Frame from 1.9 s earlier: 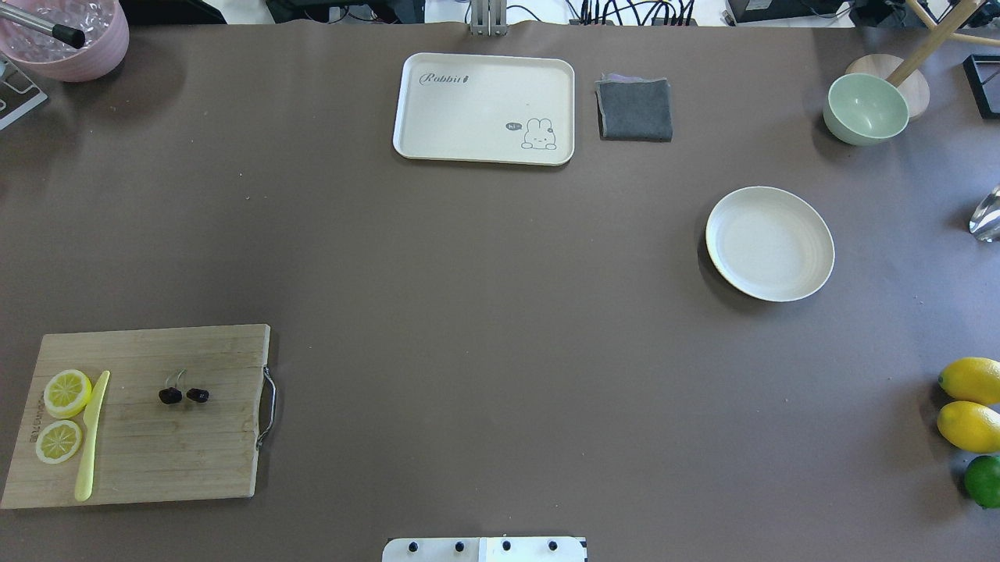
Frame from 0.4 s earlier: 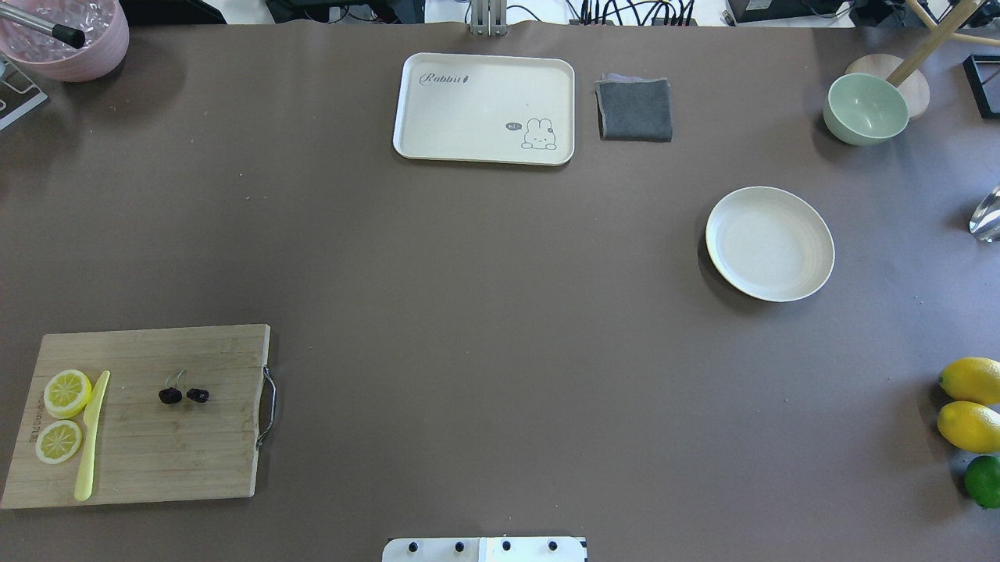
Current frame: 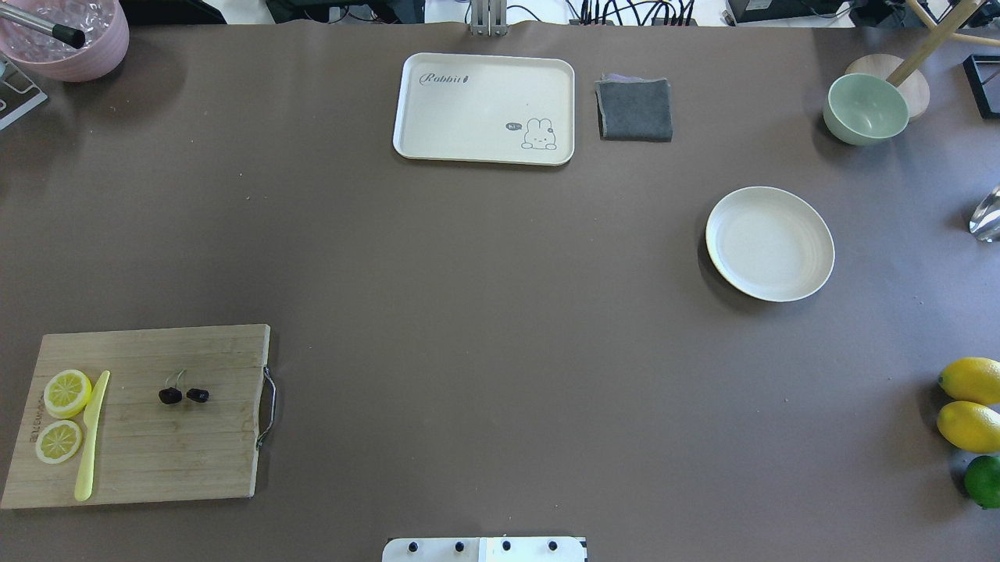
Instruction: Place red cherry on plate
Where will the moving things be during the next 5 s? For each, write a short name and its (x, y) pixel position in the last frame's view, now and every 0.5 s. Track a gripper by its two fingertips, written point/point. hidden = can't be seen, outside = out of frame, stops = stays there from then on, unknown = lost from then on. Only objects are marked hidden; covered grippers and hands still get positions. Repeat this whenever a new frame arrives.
round cream plate: (770, 244) (770, 244) (770, 244) (770, 244) (760, 249) (748, 254) (662, 231) (560, 250) (499, 276) (481, 288) (462, 300)
robot's right gripper: outside (930, 211)/(988, 203) (852, 243)/(904, 243) (822, 260)/(865, 263) (814, 262)/(834, 265) (804, 255)/(807, 256) (732, 232)/(735, 233) (624, 255)/(627, 256) (534, 300)/(537, 301) (510, 300)/(530, 307) (534, 243)/(589, 259)

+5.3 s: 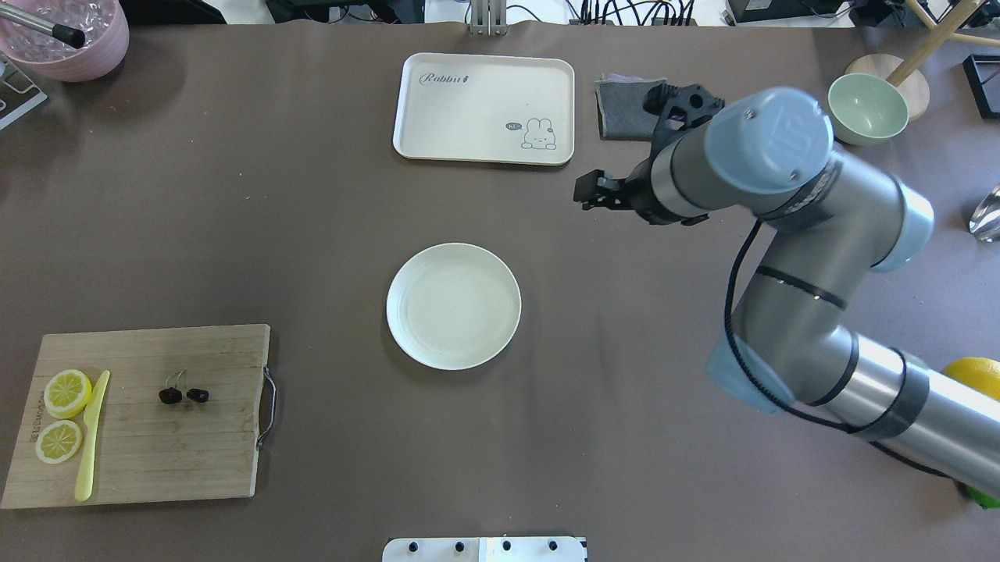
pair of dark red cherries: (183, 393) (183, 393) (183, 393) (183, 394) (185, 395) (193, 392) (200, 390) (269, 368) (373, 336) (443, 307) (431, 308)
robot's left gripper: outside (40, 284)/(87, 283) (108, 341)/(157, 344) (143, 375)/(188, 383) (164, 394)/(196, 402) (176, 397)/(188, 400) (187, 391)/(194, 393) (266, 367)/(273, 368) (417, 317)/(425, 316) (435, 300)/(454, 299) (406, 274)/(461, 268)
robot's right gripper: (586, 206)/(646, 219) (747, 149)/(810, 152) (927, 150)/(991, 143) (997, 172)/outside outside outside outside outside outside outside outside

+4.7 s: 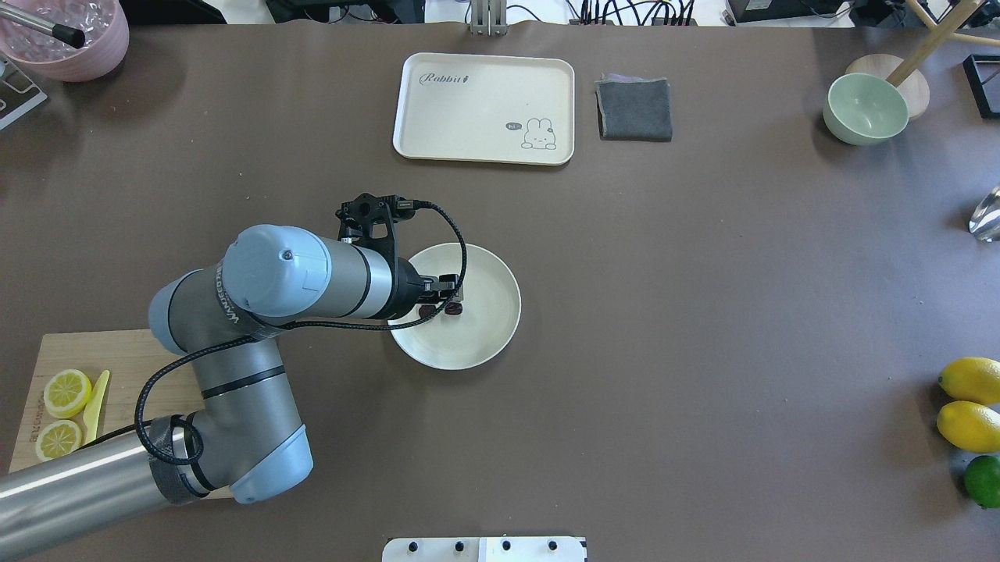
robot's left gripper: (429, 296)/(462, 294) (377, 250)/(436, 240) (194, 157)/(263, 158) outside/(18, 114) outside outside outside outside outside outside outside

